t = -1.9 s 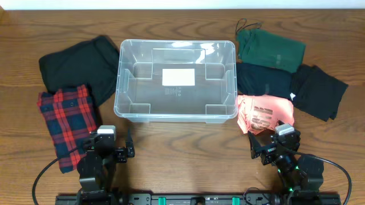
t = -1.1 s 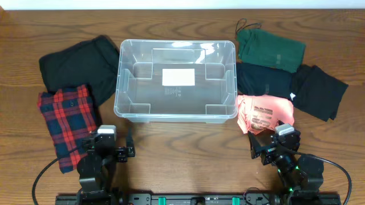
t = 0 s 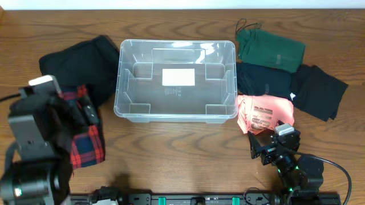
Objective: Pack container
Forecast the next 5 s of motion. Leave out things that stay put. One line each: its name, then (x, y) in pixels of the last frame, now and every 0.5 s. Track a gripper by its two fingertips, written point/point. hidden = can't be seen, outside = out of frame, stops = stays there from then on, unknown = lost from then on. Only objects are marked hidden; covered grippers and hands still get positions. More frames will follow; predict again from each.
red and navy plaid garment: (72, 128) (72, 128) (72, 128) (72, 128) (72, 128) (69, 129) (70, 129) (83, 124) (88, 124) (87, 71) (168, 56)
robot's left gripper: (43, 111)/(82, 96) outside/(25, 105) (24, 125)/(49, 107) (46, 129)/(60, 113) (54, 127)/(65, 113) (50, 135)/(61, 118) (42, 140)/(52, 121) (65, 126)/(77, 111) (77, 121)/(80, 115) (83, 70)/(87, 69) (173, 49)/(176, 52)

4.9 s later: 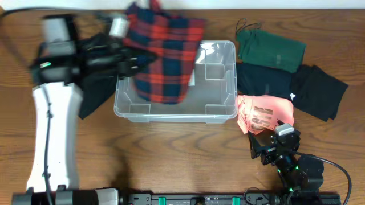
red and navy plaid garment: (163, 55) (186, 59) (196, 79) (195, 87) (194, 88) (193, 87) stops
robot's left gripper: (157, 50)/(161, 54) (184, 56)/(189, 53) (188, 82)/(193, 79) (188, 89)/(196, 85) (155, 70)/(173, 58) (168, 61)/(172, 61) (183, 96)/(184, 96) (167, 89)/(179, 90) (43, 74)/(73, 56) (33, 110)/(45, 88) (54, 104)/(64, 87)

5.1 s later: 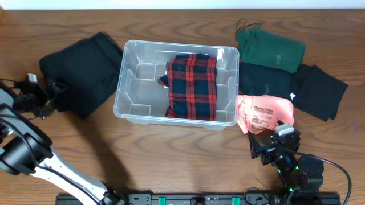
large black folded garment: (82, 73) (92, 64) (96, 60) (98, 60) (101, 53) (95, 54) (79, 56) (128, 46) (213, 64) (228, 58) (225, 54)
robot's left gripper: (58, 104)/(68, 86) (75, 91)/(84, 79) (85, 89)/(86, 88) (85, 88)/(91, 78) (92, 79)/(94, 76) (85, 81)/(85, 81) (58, 40)/(58, 40) (125, 26)/(126, 26) (223, 40)/(223, 41) (218, 46)/(218, 46) (205, 34)/(205, 34)

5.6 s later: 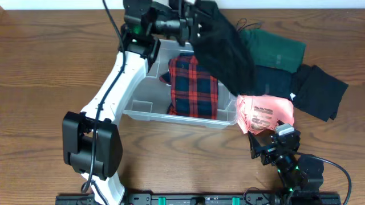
large black folded garment: (222, 48) (214, 60) (202, 55) (198, 48) (197, 45) (192, 43) (190, 51) (184, 69) (179, 79) (174, 83) (169, 84)
robot's left gripper: (224, 27)/(224, 28) (212, 34)/(212, 34) (182, 24)/(182, 24) (188, 16)/(188, 16) (194, 18)/(194, 18) (177, 12)/(177, 12) (188, 31)/(188, 31) (169, 55)/(170, 55) (151, 78)/(152, 78) (137, 76)/(147, 77) (128, 83)/(143, 81)

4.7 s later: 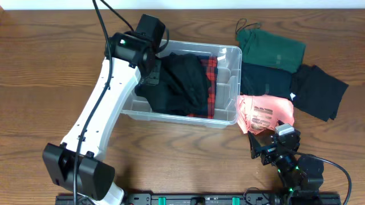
large black folded garment: (173, 83) (168, 85) (167, 85) (169, 84) (176, 82) (183, 80) (190, 77) (185, 78) (179, 79) stops
robot's left gripper: (134, 76)/(148, 78) (129, 86)/(145, 83) (131, 87)/(157, 76) (140, 87)/(148, 83) (156, 72)/(157, 72) (210, 54)/(211, 55) (179, 69)/(180, 69) (131, 76)/(153, 77) (151, 55)/(167, 56) (160, 80)/(173, 82) (136, 61)/(156, 62)

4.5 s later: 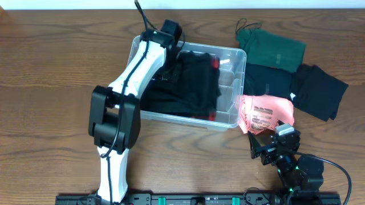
red and navy plaid garment: (193, 88) (193, 88) (193, 88) (193, 88) (193, 88) (193, 88) (193, 88) (191, 86) (187, 83) (180, 82) (173, 82)
large black folded garment: (177, 81) (177, 81) (177, 81) (177, 81) (177, 81) (177, 81) (177, 81) (175, 80) (172, 79) (164, 78) (157, 78)
clear plastic bin: (182, 83) (182, 83) (182, 83) (182, 83) (182, 83) (182, 83) (182, 83) (180, 81) (177, 79) (168, 79) (161, 79)
robot's left gripper: (160, 80)/(173, 82) (136, 61)/(156, 62) (51, 55)/(90, 45) (34, 71)/(72, 57) stops
robot's right gripper: (248, 131)/(277, 122) (248, 131)/(277, 122) (248, 131)/(277, 122) (244, 130)/(272, 119) (248, 118)/(275, 109) (244, 71)/(269, 65) (259, 80)/(266, 82) (251, 95)/(251, 95) (234, 83)/(234, 83) (222, 79)/(227, 79) (305, 65)/(325, 82)

